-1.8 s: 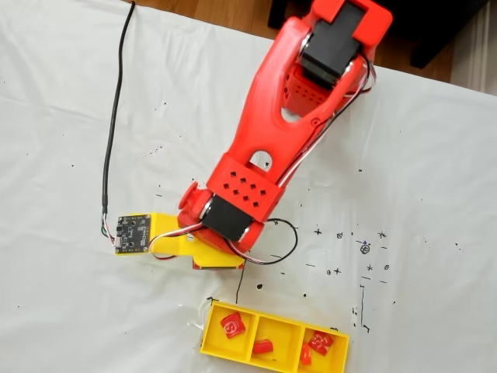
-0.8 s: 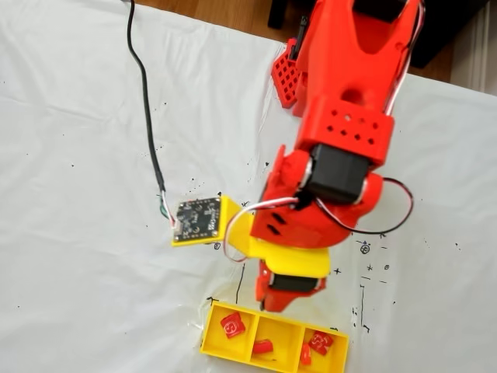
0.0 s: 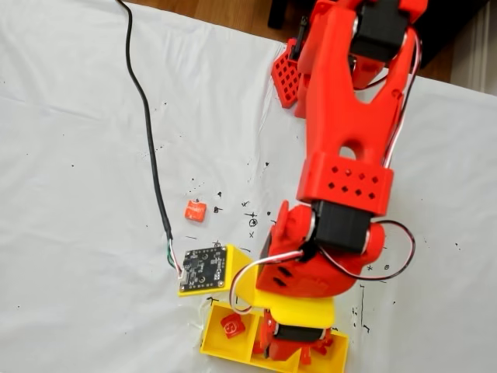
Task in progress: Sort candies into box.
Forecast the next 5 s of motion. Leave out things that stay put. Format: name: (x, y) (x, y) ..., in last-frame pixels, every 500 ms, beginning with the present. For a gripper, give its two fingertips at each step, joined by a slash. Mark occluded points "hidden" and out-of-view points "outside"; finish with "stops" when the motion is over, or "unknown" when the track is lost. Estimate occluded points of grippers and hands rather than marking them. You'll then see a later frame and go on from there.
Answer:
orange wrapped candy: (271, 335) (277, 334) (280, 333) stops
red and yellow gripper: (274, 355)/(275, 336) (281, 354)/(282, 334) (288, 371)/(284, 333) (288, 371)/(285, 333) (294, 334)/(292, 312) (256, 275)/(256, 261) (208, 214)/(209, 202) (201, 224)/(203, 200) (194, 234)/(196, 198) (196, 234)/(197, 197) (200, 231)/(199, 196)

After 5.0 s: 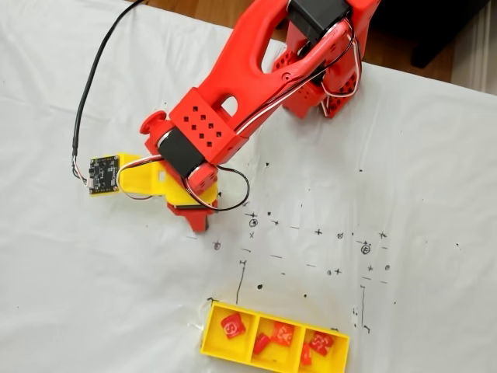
red and yellow gripper: (200, 231)/(199, 196) (193, 235)/(193, 200) (192, 230)/(193, 201) (193, 222)/(193, 204) (196, 221)/(196, 203) (224, 269)/(226, 251) (228, 303)/(230, 284) (232, 336)/(234, 318) (228, 355)/(228, 330) (232, 366)/(229, 330) (243, 349)/(239, 314)

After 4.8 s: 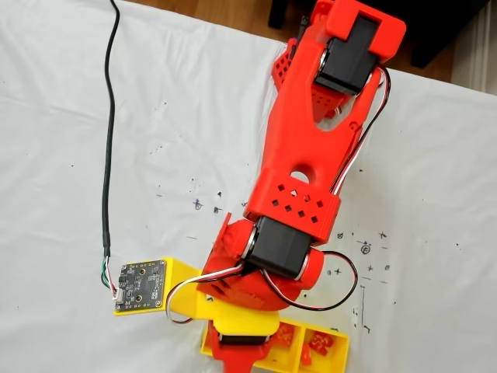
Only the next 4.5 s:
red and yellow gripper: (235, 371)/(229, 330) (256, 313)/(254, 289) (290, 244)/(289, 236) (311, 179)/(308, 173) (326, 182)/(321, 178) (341, 185)/(335, 182) (360, 178)/(353, 178) (370, 173)/(361, 173) stops

